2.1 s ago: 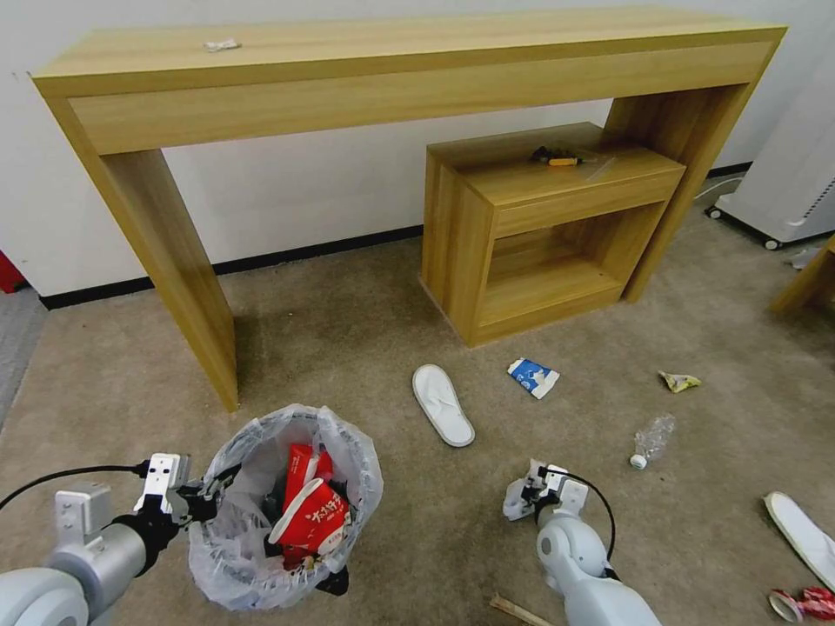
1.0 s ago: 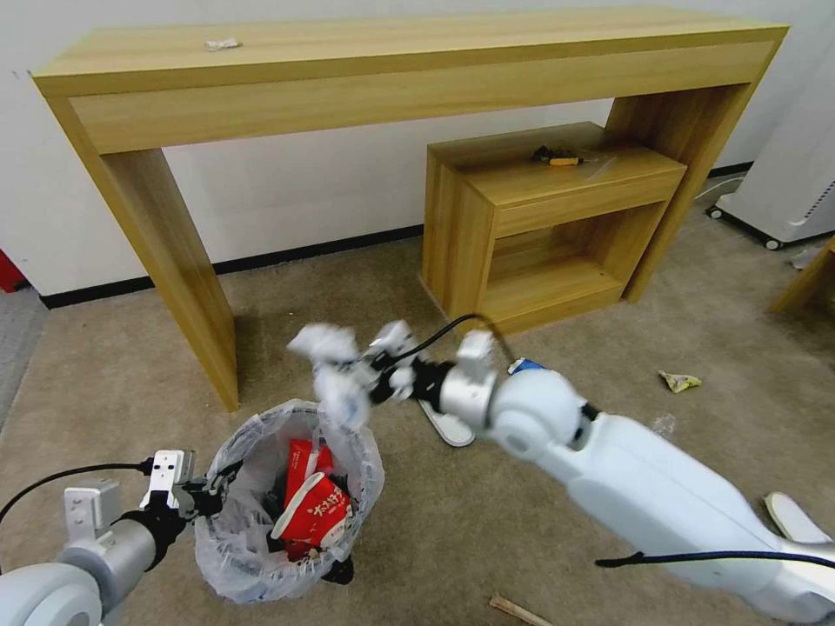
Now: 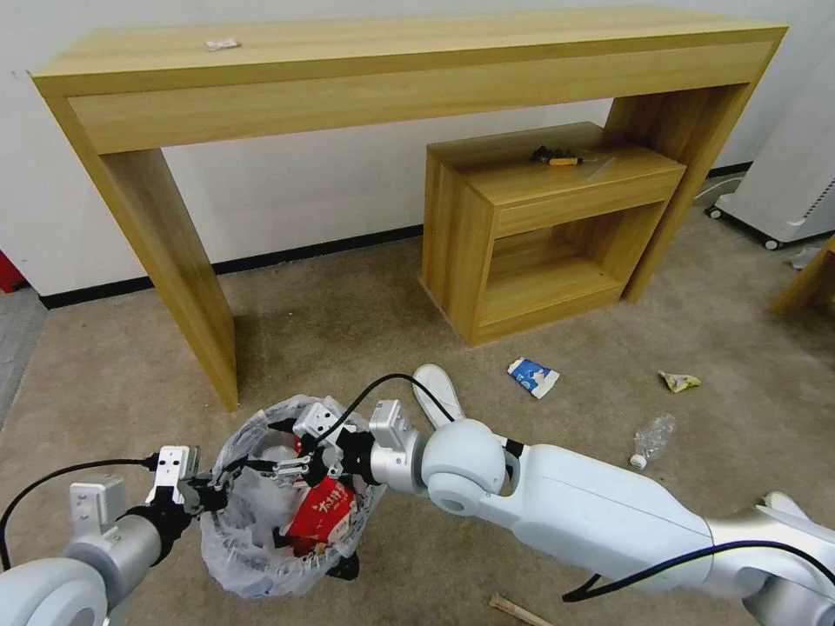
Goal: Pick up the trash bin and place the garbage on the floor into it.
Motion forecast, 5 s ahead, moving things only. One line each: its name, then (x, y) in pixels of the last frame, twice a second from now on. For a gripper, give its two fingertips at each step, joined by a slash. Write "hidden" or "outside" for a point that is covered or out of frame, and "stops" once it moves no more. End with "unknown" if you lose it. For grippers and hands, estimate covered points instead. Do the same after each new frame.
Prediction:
trash bin with plastic liner: (292, 497) (290, 497) (287, 497) (286, 498) (287, 506) (291, 513) (294, 516) stops
crumpled white plastic bag: (273, 490) (271, 491) (270, 492) (269, 493) (269, 501) (272, 507) (276, 511) stops
long tan stick: (538, 622) (538, 622) (538, 622) (538, 622) (538, 622) (538, 622) (538, 622) (538, 622) (538, 622) (541, 608) (546, 590)
robot's left gripper: (245, 462)/(245, 462) (239, 460)/(239, 460) (237, 462)/(237, 462) (235, 463)/(235, 463) (236, 470)/(236, 470) (240, 477)/(240, 477) (244, 481)/(244, 481) stops
robot's right gripper: (274, 427)/(250, 463) (297, 393)/(259, 456) (418, 373)/(389, 435) (491, 435)/(468, 490) (534, 518)/(521, 579) (562, 578)/outside (576, 610)/outside outside outside outside outside

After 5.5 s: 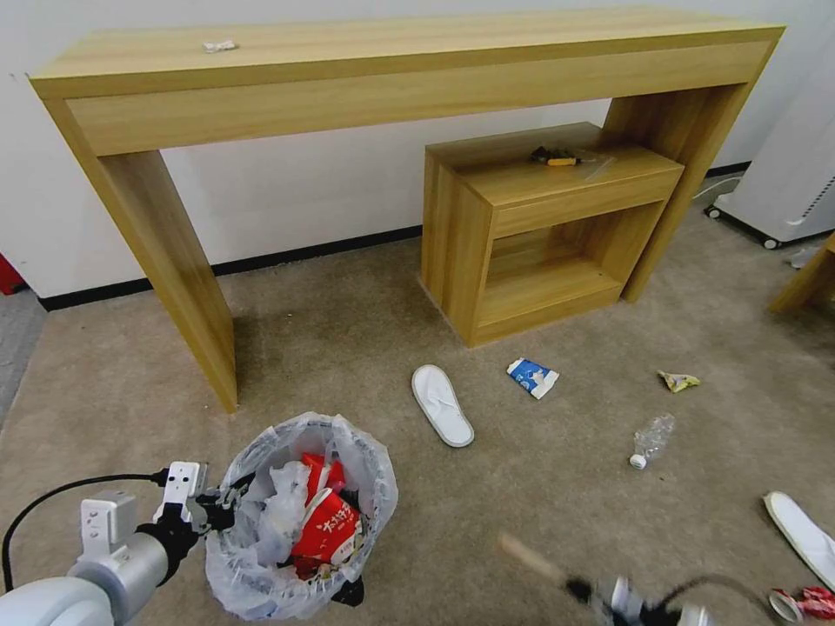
long tan stick: (551, 573) (477, 396) (290, 365) (277, 444) (294, 501) (291, 508) (289, 513) (291, 516) (291, 520) (288, 526) (288, 532)
white slipper: (442, 406) (442, 406) (442, 406) (442, 406) (442, 406) (442, 406) (442, 406) (443, 421) (445, 460) (447, 485) (447, 484)
crushed blue and white paper cup: (534, 378) (534, 378) (534, 378) (534, 378) (534, 378) (534, 378) (534, 379) (537, 391) (546, 423) (552, 445) (552, 443)
robot's right gripper: (562, 589)/(562, 589) (514, 389)/(513, 390) (330, 376)/(330, 376) (287, 435)/(285, 438) (304, 413)/(284, 453) (463, 352)/(419, 382) (576, 393)/(530, 413) (578, 400)/(532, 419) (581, 407)/(534, 426) (530, 441)/(496, 469) (501, 448)/(471, 478)

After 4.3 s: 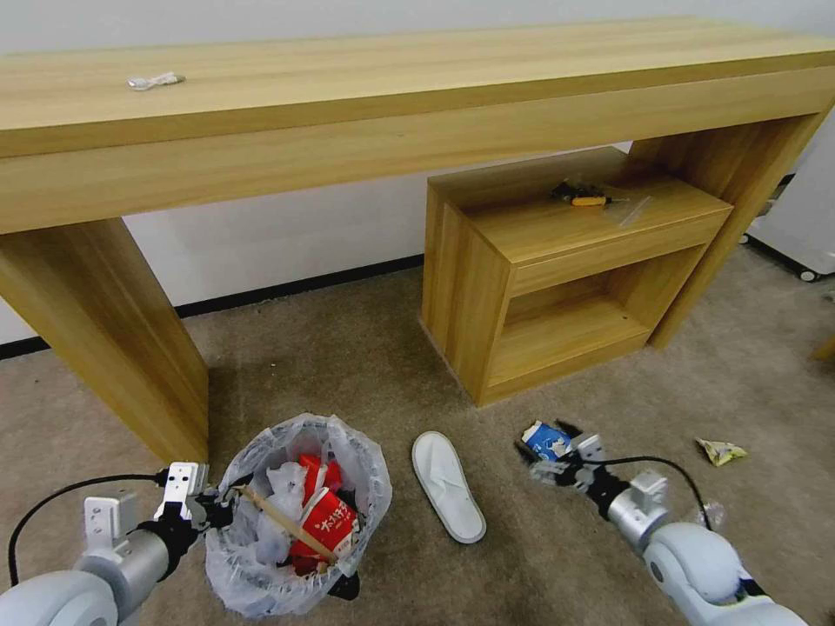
robot's right gripper: (561, 420)/(519, 441) (518, 445)/(487, 475) (473, 453)/(444, 480) (447, 459)/(431, 473) (444, 460)/(436, 466) (446, 451)/(446, 451) (458, 445)/(458, 445) (458, 455)/(441, 466) (455, 453)/(426, 470) (445, 460)/(433, 466) (441, 457)/(441, 457)

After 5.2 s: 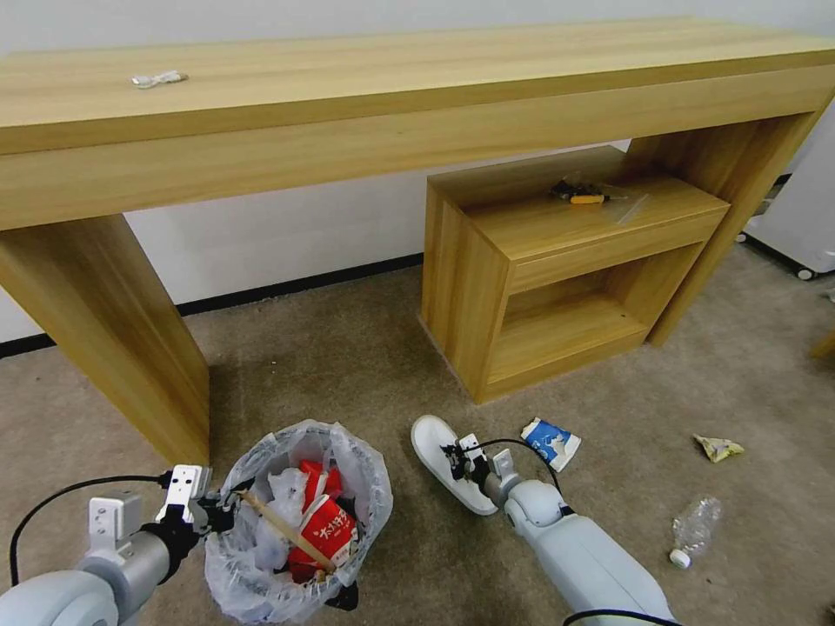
crumpled white plastic bag: (280, 518) (283, 513) (290, 513) (290, 513) (289, 512) (286, 510) (284, 513) (283, 516) (284, 520) (283, 527) (281, 535)
white slipper: (454, 466) (453, 383) (344, 357) (214, 418) (228, 448) (257, 471) (290, 500) (295, 509) (296, 514) (295, 522) (294, 530)
crushed blue and white paper cup: (552, 443) hidden hidden (552, 443) (552, 443) (552, 443) (552, 443) (552, 443) (552, 443) (527, 437) (496, 429)
robot's right gripper: (443, 448)/(443, 448) (446, 379)/(446, 379) (326, 337)/(325, 337) (196, 405)/(196, 406) (211, 427)/(211, 427) (239, 418)/(218, 445) (308, 396)/(266, 452) (406, 370)/(360, 405) (541, 394)/(491, 407) (616, 425)/(562, 424) (682, 458)/(623, 452)

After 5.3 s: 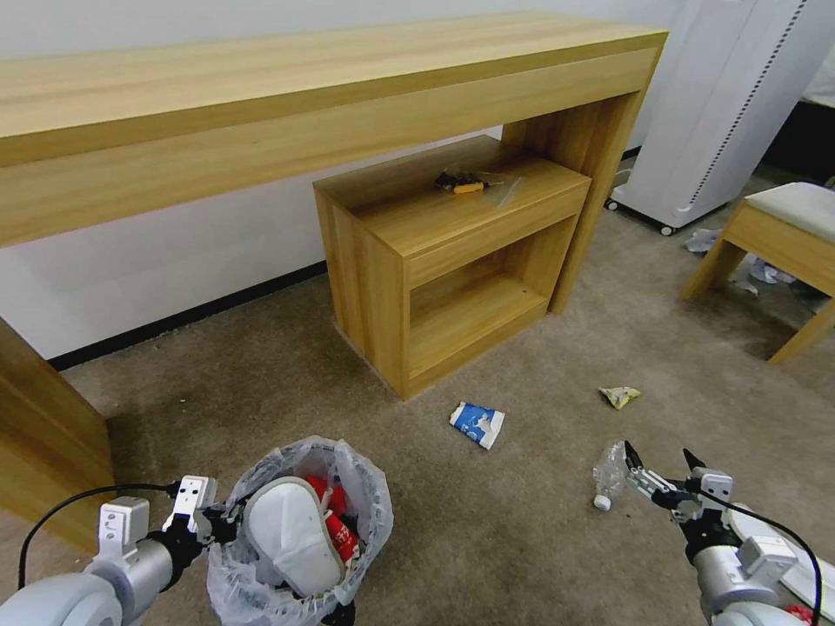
crushed blue and white paper cup: (478, 424) (482, 453) (487, 482) (489, 499) (487, 498) (485, 495) (485, 488) (490, 469) (434, 427) (343, 451) (313, 486)
robot's right gripper: (687, 453)/(628, 445) (681, 453)/(623, 445) (640, 446)/(588, 449) (536, 481)/(502, 506) (503, 491)/(480, 513) (491, 502)/(478, 513) (480, 503)/(479, 504) (483, 477)/(483, 477) (434, 450)/(434, 450) (344, 475)/(344, 476) (305, 513)/(302, 520)

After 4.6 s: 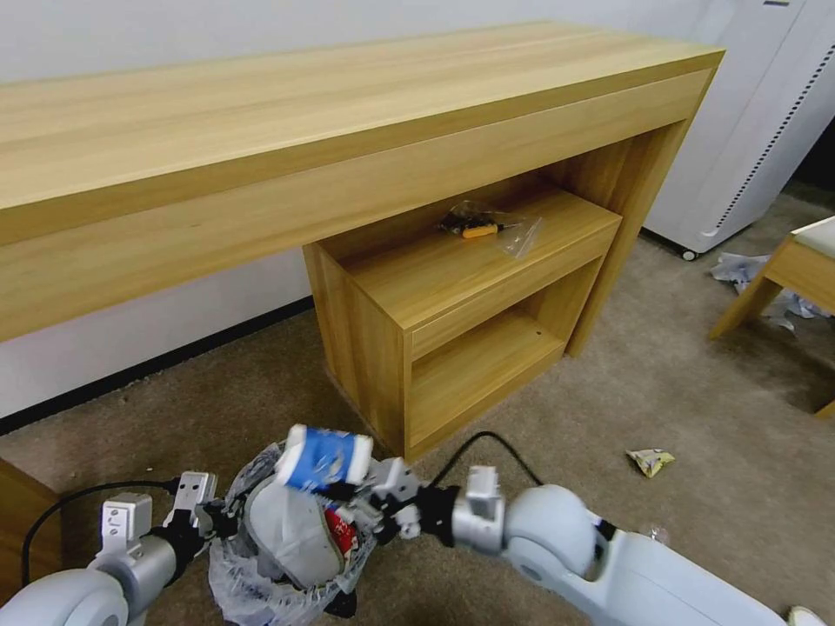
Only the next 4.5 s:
crushed blue and white paper cup: (324, 459) (311, 493) (318, 490) (335, 490) (341, 494) (336, 506) (336, 510) (337, 507) (337, 508) (337, 514)
robot's right gripper: (326, 487)/(326, 487) (309, 512)/(302, 528) (319, 481)/(293, 532) (339, 485)/(305, 549) (352, 482)/(317, 546) (356, 476)/(320, 537) (371, 421)/(329, 476) (441, 418)/(394, 457) (546, 426)/(492, 456) (684, 436)/(614, 440)

